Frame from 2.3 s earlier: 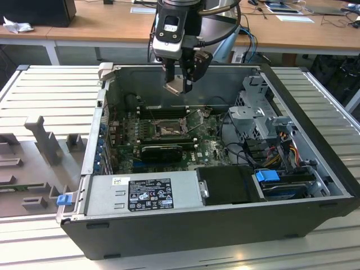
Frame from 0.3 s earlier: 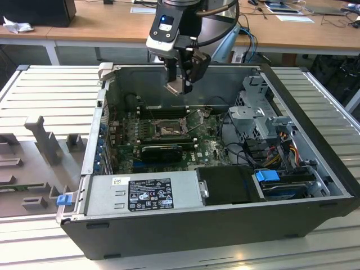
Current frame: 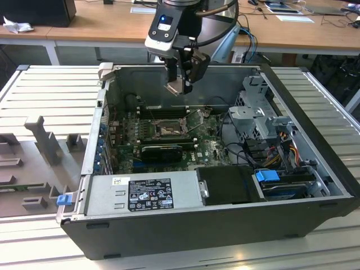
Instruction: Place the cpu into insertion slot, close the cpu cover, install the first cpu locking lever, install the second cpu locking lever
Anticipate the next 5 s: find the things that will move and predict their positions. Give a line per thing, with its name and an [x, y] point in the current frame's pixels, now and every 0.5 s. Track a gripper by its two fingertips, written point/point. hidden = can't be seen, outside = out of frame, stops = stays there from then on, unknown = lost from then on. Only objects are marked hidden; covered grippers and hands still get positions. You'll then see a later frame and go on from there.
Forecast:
silver cpu chip: [178, 87] [178, 87] [178, 87] [177, 88] [177, 90] [177, 91] [177, 92] stops
gripper: [185, 93]/[173, 83] [185, 93]/[174, 83] [185, 94]/[174, 83] [184, 95]/[174, 84] [183, 98]/[173, 87] [183, 99]/[174, 88] [180, 99]/[173, 88] stops

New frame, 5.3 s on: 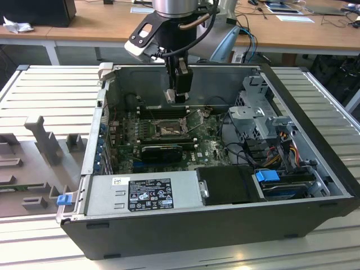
silver cpu chip: [176, 96] [177, 97] [177, 98] [177, 99] [177, 100] [176, 102] [176, 104] [176, 106] [175, 110] [175, 113] [175, 116]
gripper: [179, 103]/[175, 91] [179, 104]/[175, 92] [178, 105]/[176, 93] [178, 106]/[176, 94] [178, 108]/[176, 96] [178, 109]/[176, 97] [177, 111]/[175, 99] [177, 113]/[175, 101] [176, 115]/[175, 103] [176, 118]/[174, 106] [175, 122]/[174, 110]

